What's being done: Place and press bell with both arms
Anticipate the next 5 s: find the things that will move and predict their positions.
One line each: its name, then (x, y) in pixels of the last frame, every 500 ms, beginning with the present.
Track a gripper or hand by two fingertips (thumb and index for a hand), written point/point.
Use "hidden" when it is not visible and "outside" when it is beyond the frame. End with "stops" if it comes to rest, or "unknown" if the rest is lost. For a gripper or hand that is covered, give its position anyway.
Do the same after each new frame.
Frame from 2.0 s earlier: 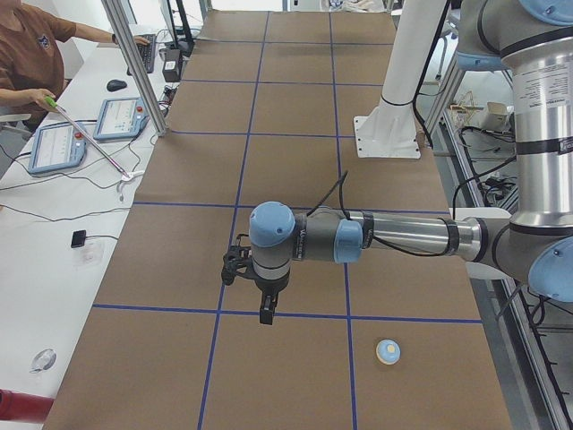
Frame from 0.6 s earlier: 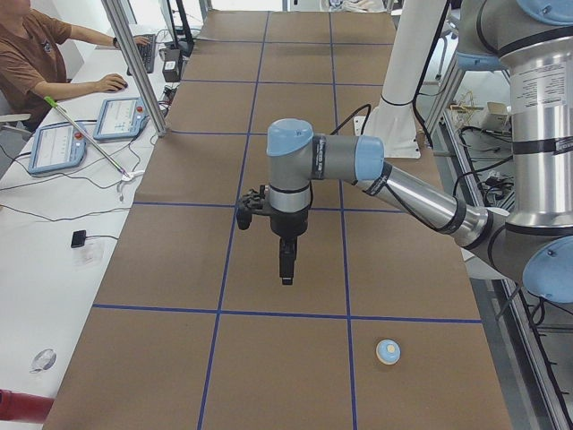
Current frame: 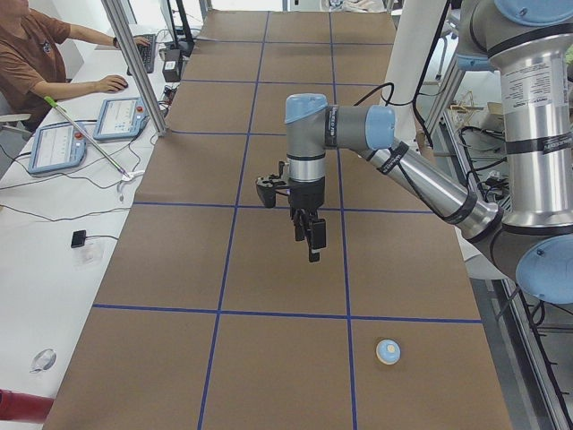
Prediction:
hand on the right: (141, 44)/(149, 42) (141, 44)/(149, 42) (141, 44)/(149, 42) (140, 45)/(148, 43) (132, 51)/(141, 51) (125, 57)/(133, 59) (120, 62)/(127, 64) stops
robot's left gripper: (313, 262)/(301, 242) (337, 258)/(311, 250) (365, 263)/(334, 264) (379, 276)/(349, 280) (393, 303)/(363, 307) (397, 327)/(367, 331) (399, 338)/(369, 342) (398, 346)/(367, 350) (397, 349)/(367, 352) (399, 349)/(369, 352) (401, 351)/(372, 353)

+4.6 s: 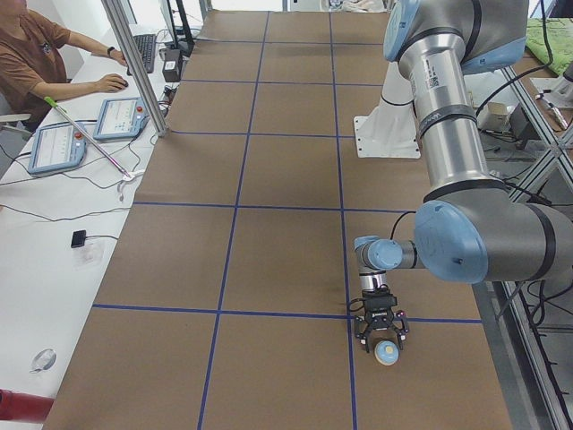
small blue bell: (387, 353) (389, 352) (392, 352) (388, 334) (375, 293) (348, 247) (301, 194) (270, 144) (256, 132) (249, 126) (250, 126)
hand on the right: (120, 62)/(127, 64) (120, 62)/(127, 64) (120, 62)/(127, 64) (111, 61)/(118, 64) (90, 61)/(95, 63) (78, 60)/(82, 62) outside outside outside outside outside
robot's left gripper: (399, 349)/(369, 352) (401, 351)/(373, 354) (401, 356)/(380, 357) (407, 340)/(384, 342) (402, 301)/(380, 303) (354, 246)/(335, 246) (303, 198)/(290, 193) (269, 146)/(265, 136) (249, 131)/(251, 121) (243, 131)/(246, 121) (243, 132)/(246, 123)

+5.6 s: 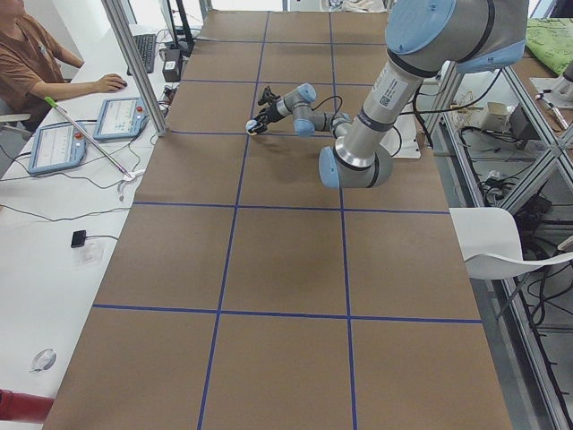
robot's left gripper: (250, 131)/(253, 122) (251, 132)/(254, 123) (252, 130)/(256, 117) (240, 123)/(244, 109) (219, 134)/(223, 120) (211, 168)/(217, 153) (215, 204)/(224, 187) (221, 246)/(232, 226) (228, 261)/(240, 239) stops
robot's right gripper: (299, 4)/outside (299, 4)/outside (299, 4)/outside (295, 2)/outside (287, 6)/(286, 0) (265, 26)/(265, 21) (259, 56)/(260, 48) (257, 83)/(260, 74) (259, 102)/(259, 100) (260, 114)/(260, 114) (260, 119)/(260, 119)

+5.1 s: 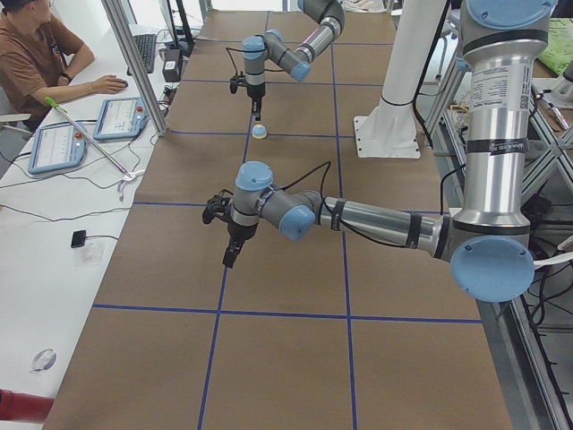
robot's left gripper: (229, 265)/(241, 243) (230, 266)/(241, 244) (230, 267)/(241, 244) (230, 267)/(241, 245) (230, 267)/(241, 245) (232, 270)/(243, 247) (236, 303)/(250, 276) (252, 321)/(263, 289) stops
robot's right gripper: (259, 121)/(259, 121) (256, 124)/(256, 124) (258, 127)/(258, 127) (258, 128)/(258, 128) (256, 123)/(256, 123) (257, 99)/(258, 93) (265, 62)/(264, 51) (273, 29)/(269, 19) (278, 15)/(277, 8) (288, 17)/(287, 11) (290, 10)/(289, 4)

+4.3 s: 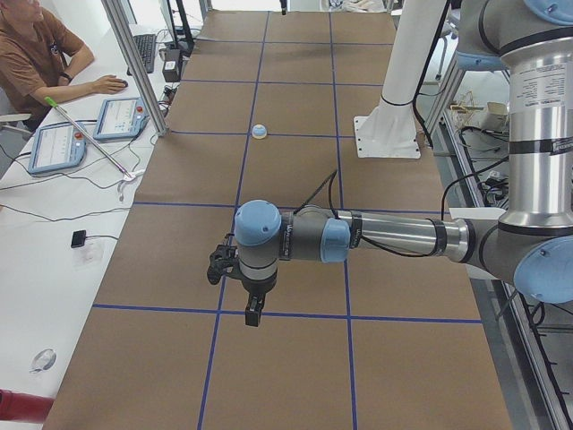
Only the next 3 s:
hand on the left: (117, 91)/(126, 86) (117, 91)/(126, 86) (117, 91)/(126, 86) (117, 91)/(124, 85) (116, 90)/(120, 83) (113, 90)/(117, 83) (111, 90)/(114, 83)

